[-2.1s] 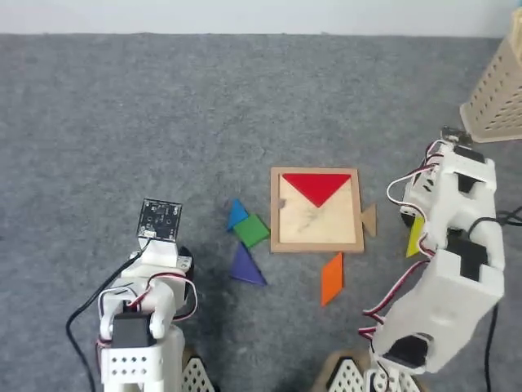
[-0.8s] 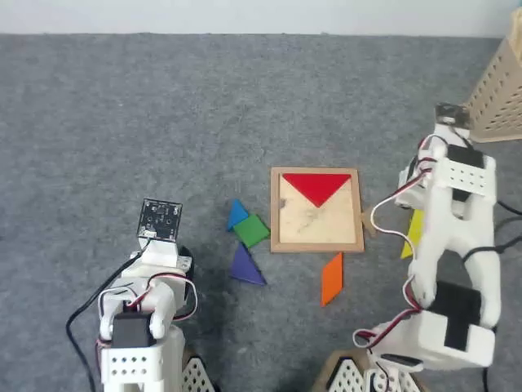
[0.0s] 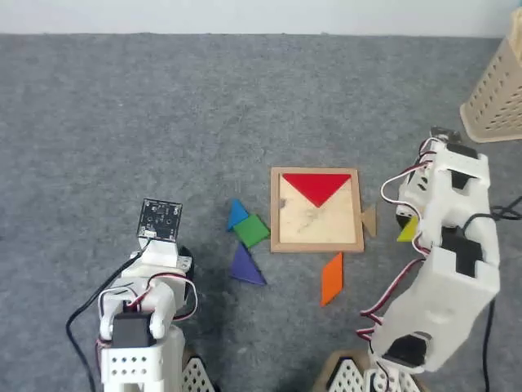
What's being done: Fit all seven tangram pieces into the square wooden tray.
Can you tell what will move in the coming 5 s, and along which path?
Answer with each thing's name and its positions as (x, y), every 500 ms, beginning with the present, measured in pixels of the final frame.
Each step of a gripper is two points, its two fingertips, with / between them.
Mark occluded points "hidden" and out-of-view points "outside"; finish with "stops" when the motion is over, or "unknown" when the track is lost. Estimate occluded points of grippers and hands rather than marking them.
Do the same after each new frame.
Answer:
large yellow triangle: (427, 224) (432, 210) (438, 196) (357, 175) (331, 167) (331, 172) (311, 188) (296, 202) (292, 207) stops
right gripper: (407, 220)/(435, 219) (412, 206)/(440, 205) (417, 191)/(444, 191) (343, 179)/(369, 171) (321, 179)/(345, 166) (320, 181)/(344, 168) (299, 198)/(322, 182) (286, 212)/(307, 195) (281, 217)/(303, 199) stops

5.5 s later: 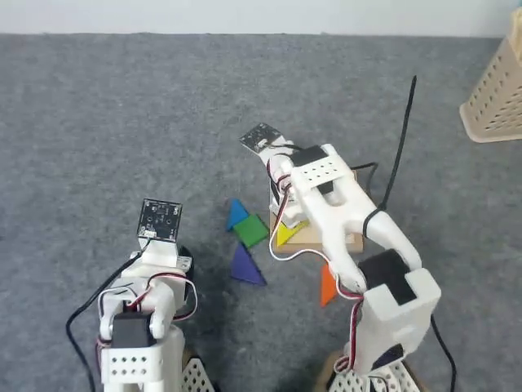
orange parallelogram: (332, 279) (332, 279) (332, 279) (332, 279) (332, 279) (332, 280) (333, 281) (339, 277) (354, 264) (353, 267) (352, 269)
right gripper: (285, 218)/(307, 200) (290, 202)/(313, 186) (303, 190)/(327, 176) (309, 221)/(333, 207) (315, 253)/(340, 237) (320, 278)/(345, 262) (320, 281)/(344, 266) (328, 277)/(348, 264) (345, 268)/(364, 258) (345, 269)/(362, 260) (339, 269)/(360, 259)

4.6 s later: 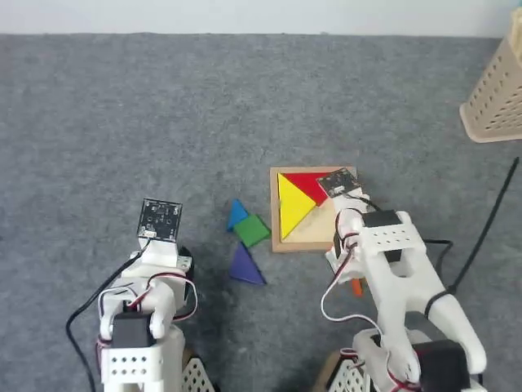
orange parallelogram: (352, 269) (352, 269) (353, 270) (353, 272) (352, 273) (350, 261) (347, 229) (345, 204) (344, 209) (344, 206) (344, 199)
right gripper: (343, 269)/(361, 261) (338, 269)/(360, 258) (336, 267)/(358, 253) (339, 272)/(359, 259) (342, 277)/(360, 264) (341, 262)/(358, 252) (338, 226)/(356, 219) (335, 198)/(354, 193) (334, 197)/(355, 193) (340, 194)/(355, 190) (347, 189)/(359, 187)

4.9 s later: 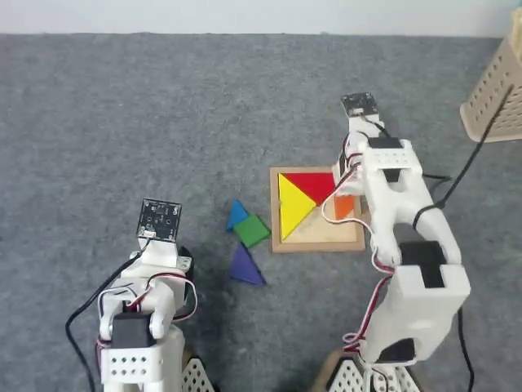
small tan triangle: (369, 220) (369, 220) (369, 220) (369, 220) (369, 220) (369, 220) (375, 217) (377, 214) (378, 211) stops
right gripper: (346, 189)/(358, 187) (351, 193)/(363, 192) (359, 210)/(375, 207) (358, 213)/(377, 209) (357, 218)/(378, 214) (355, 222)/(378, 217) (363, 220)/(383, 216) (368, 215)/(386, 212) (369, 209)/(387, 206) stops

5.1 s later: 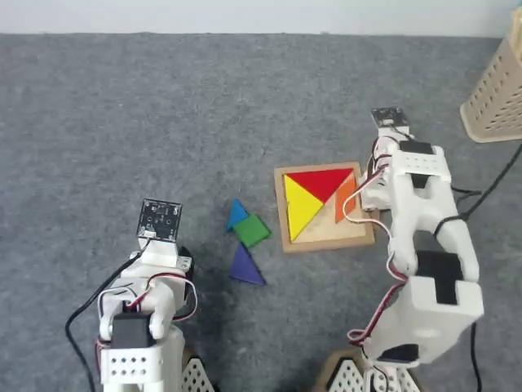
small tan triangle: (378, 207) hidden (308, 190) (308, 202) (310, 201) (321, 200) (344, 196) (359, 188) (356, 187) (338, 205) (341, 195)
right gripper: (371, 205)/(385, 203) (368, 187)/(382, 185) (301, 189)/(315, 187) (301, 199)/(315, 198) (303, 199)/(317, 197) (314, 196)/(328, 195) (337, 193)/(351, 192) (351, 185)/(365, 185) (348, 185)/(362, 184) (330, 203)/(344, 199) (335, 194)/(349, 189)

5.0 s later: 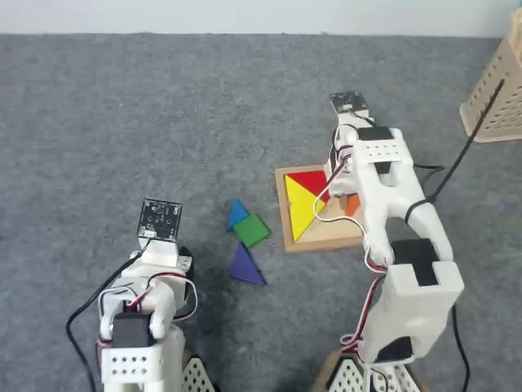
small tan triangle: (341, 195) (346, 189) (354, 198) (342, 203) (335, 203) (335, 203) (335, 203) (337, 203) hidden hidden hidden
right gripper: (335, 194)/(349, 189) (339, 188)/(352, 183) (347, 196)/(360, 191) (335, 203)/(348, 198) (327, 202)/(343, 196) (319, 192)/(335, 185) (319, 193)/(334, 186) (332, 189)/(346, 183) (321, 196)/(335, 190) (286, 205)/(299, 197) (264, 210)/(277, 201)

